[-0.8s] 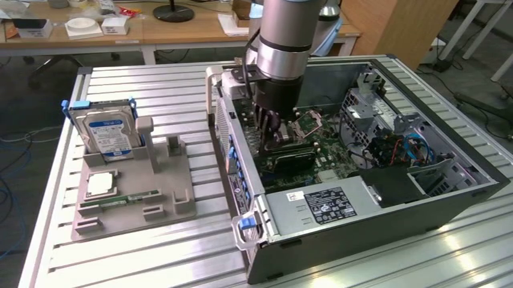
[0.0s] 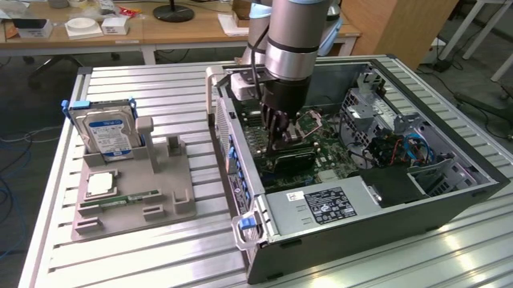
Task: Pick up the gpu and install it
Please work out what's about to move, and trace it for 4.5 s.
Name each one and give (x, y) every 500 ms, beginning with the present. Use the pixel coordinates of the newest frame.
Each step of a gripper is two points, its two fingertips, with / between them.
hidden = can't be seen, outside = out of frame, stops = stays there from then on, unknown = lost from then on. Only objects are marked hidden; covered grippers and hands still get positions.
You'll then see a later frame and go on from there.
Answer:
gripper: (271, 156)/(271, 156) (276, 155)/(276, 155) (280, 154)/(280, 154) (285, 154)/(285, 154) (289, 153)/(289, 153) (292, 153)/(293, 153) (294, 153)/(294, 153) stops

